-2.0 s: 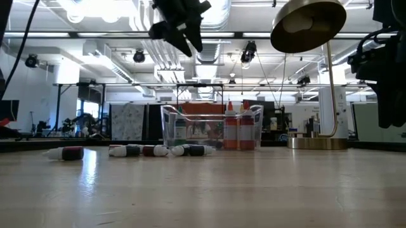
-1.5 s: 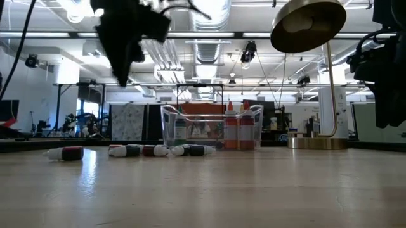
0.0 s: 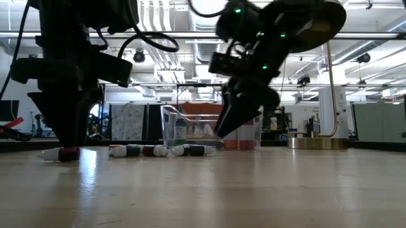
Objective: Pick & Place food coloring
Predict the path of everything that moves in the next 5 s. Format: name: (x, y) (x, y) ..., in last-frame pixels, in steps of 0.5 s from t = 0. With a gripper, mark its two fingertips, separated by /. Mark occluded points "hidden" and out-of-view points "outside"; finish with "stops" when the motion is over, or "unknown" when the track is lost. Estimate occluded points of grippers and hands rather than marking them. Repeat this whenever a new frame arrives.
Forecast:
small dark bottle with red label: (60, 155) (63, 154) stops
small dark bottle with white cap: (202, 150) (201, 149) (200, 148) (192, 149) (192, 149) (186, 150) (177, 151) stops
small dark bottle with white cap: (181, 150) (181, 150) (181, 150) (181, 150) (181, 150) (184, 150) (192, 133) (201, 91) (216, 144) (212, 145) (212, 145)
robot's left gripper: (80, 145)/(72, 147) (70, 152)/(62, 156) (66, 149)/(59, 151) (75, 147)/(70, 148) (76, 147)/(70, 148) (72, 147)/(67, 149) (72, 148)/(67, 151) (79, 147)/(74, 149) (95, 127)/(97, 122) (89, 106)/(71, 101) (73, 156)/(57, 159)
robot's right gripper: (220, 136)/(217, 132) (198, 156)/(196, 151) (198, 148)/(198, 147) (209, 95)/(214, 96) (197, 113)/(191, 108) (188, 145)/(186, 140) (194, 158)/(193, 155) (192, 75)/(194, 75) (211, 60)/(218, 62) (250, 71)/(257, 73) (248, 74)/(256, 76)

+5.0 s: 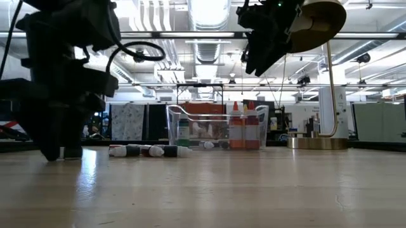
small dark bottle with red label: (66, 153) (122, 117) (191, 133) (198, 145) (198, 145) (198, 145) (197, 145) (194, 145) (191, 144) stops
small dark bottle with white cap: (124, 151) (124, 151) (124, 151) (125, 151) (128, 151) (131, 151) (134, 151) stops
small red bottle with white cap: (122, 149) (122, 149) (122, 149) (125, 145) (139, 122) (154, 99) (168, 94) (184, 117) (199, 140) (202, 145) (202, 145)
small dark bottle with white cap: (177, 151) (177, 151) (177, 151) (177, 151) (177, 151) (177, 151) (177, 151) (177, 151) (177, 151) (177, 151) (185, 87)
robot's left gripper: (73, 156)/(57, 159) (149, 83)/(149, 82) (187, 33)/(192, 22) (130, 115)/(124, 114) (127, 139)/(124, 141) (129, 150)/(128, 151) (192, 57)/(196, 56) (171, 56)/(171, 51) (114, 100)/(108, 99) (95, 109)/(90, 109) (99, 103)/(92, 101)
robot's right gripper: (248, 74)/(256, 76) (250, 74)/(258, 75) (255, 72)/(264, 73) (251, 76)/(259, 77) (246, 81)/(254, 82) (246, 81)/(255, 82) (246, 75)/(256, 76) (244, 75)/(251, 77) (200, 111)/(202, 112) (171, 152)/(175, 150) (178, 98)/(180, 98)

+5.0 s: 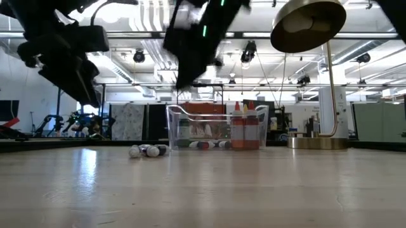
small dark bottle with white cap: (135, 151) (135, 151) (135, 151) (147, 140) hidden hidden hidden hidden hidden hidden hidden
small red bottle with white cap: (156, 151) (156, 151) (156, 151) (161, 150) (165, 150) (167, 150) (167, 150) (167, 150) (165, 150) stops
small dark bottle with teal label: (161, 149) (161, 149) (161, 149) (167, 149) (172, 149) stops
robot's left gripper: (99, 103)/(92, 101) (115, 104)/(103, 100) (136, 139)/(116, 143) (143, 154)/(134, 156) (202, 65)/(203, 64) (169, 86)/(158, 85) (152, 139)/(138, 144) (154, 146)/(143, 152) (150, 148)/(141, 152) (146, 148)/(136, 153) (146, 148)/(136, 153)
robot's right gripper: (178, 98)/(180, 98) (209, 28)/(220, 33) (239, 43)/(249, 45) (241, 50)/(250, 51) (241, 47)/(251, 48) (243, 51)/(252, 51) (220, 54)/(231, 60) (178, 118)/(190, 122) (153, 145)/(167, 146) (154, 152)/(167, 155) (149, 152)/(166, 159)

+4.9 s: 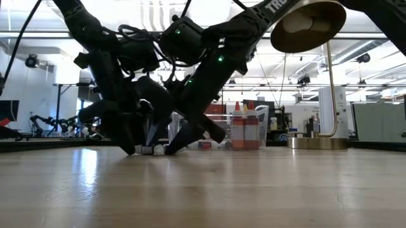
small red bottle with white cap: (161, 149) (173, 149) (208, 73) hidden hidden hidden hidden hidden hidden hidden hidden
small dark bottle with white cap: (143, 149) (143, 149) (143, 149) (151, 149) (152, 149) (190, 60) (184, 144) (182, 144) (180, 144) stops
small dark bottle with teal label: (174, 149) (178, 149) (182, 149) (182, 149) (182, 149) (182, 149) (182, 149) (183, 149) (183, 149) (188, 132) (195, 105)
robot's left gripper: (146, 148)/(136, 153) (143, 149)/(133, 153) (145, 148)/(136, 152) (154, 149)/(147, 152) (158, 151)/(157, 152) (190, 56)/(194, 51) (173, 83)/(164, 83) (193, 135)/(182, 142) (185, 147)/(177, 151) (182, 148)/(180, 149) (197, 91)/(196, 91)
robot's right gripper: (149, 150)/(166, 157) (170, 158)/(175, 160) (201, 70)/(211, 72) (230, 30)/(244, 36) (233, 45)/(248, 49) (254, 40)/(267, 42) (243, 71)/(255, 75) stops

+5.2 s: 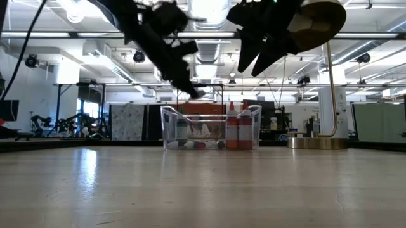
small dark bottle with teal label: (198, 94) (197, 127) (199, 134) stops
large yellow squeeze bottle: hidden hidden hidden hidden hidden hidden hidden hidden hidden (105, 81) (164, 98)
robot's left gripper: (197, 93)/(198, 94) (189, 88)/(189, 90) (73, 56)/(64, 51) outside outside outside outside outside outside (101, 67)/(100, 66) (186, 72)/(187, 72)
robot's right gripper: (240, 72)/(253, 76) (235, 69)/(247, 73) (214, 64)/(224, 70) (210, 73)/(219, 77) (208, 71)/(216, 75) (208, 71)/(217, 76) (208, 72)/(217, 76) (210, 73)/(218, 77) (210, 73)/(218, 77) (232, 53)/(241, 56) (242, 53)/(253, 57)

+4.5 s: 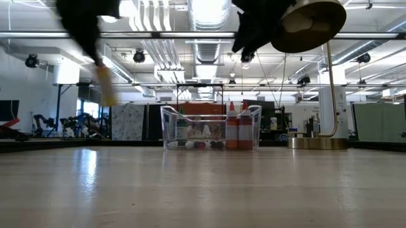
large yellow squeeze bottle: (105, 81) (164, 98) (201, 116) (203, 126) stops
robot's left gripper: (101, 67)/(100, 66) (186, 72)/(187, 72) (200, 107)/(201, 107) (199, 119)/(200, 120) (206, 105)/(208, 107) (188, 52)/(190, 48) (145, 28)/(144, 14) (116, 5)/outside (105, 65)/(98, 50) (95, 99)/(91, 85) (95, 99)/(91, 85)
robot's right gripper: (232, 53)/(241, 56) (242, 53)/(253, 57) (251, 63)/(263, 66) (252, 65)/(264, 68) (254, 67)/(265, 70) (271, 60)/(281, 62) (299, 19)/(303, 32) outside/(319, 10) (322, 56)/(314, 65) (321, 67)/(312, 74) (321, 56)/(313, 64)

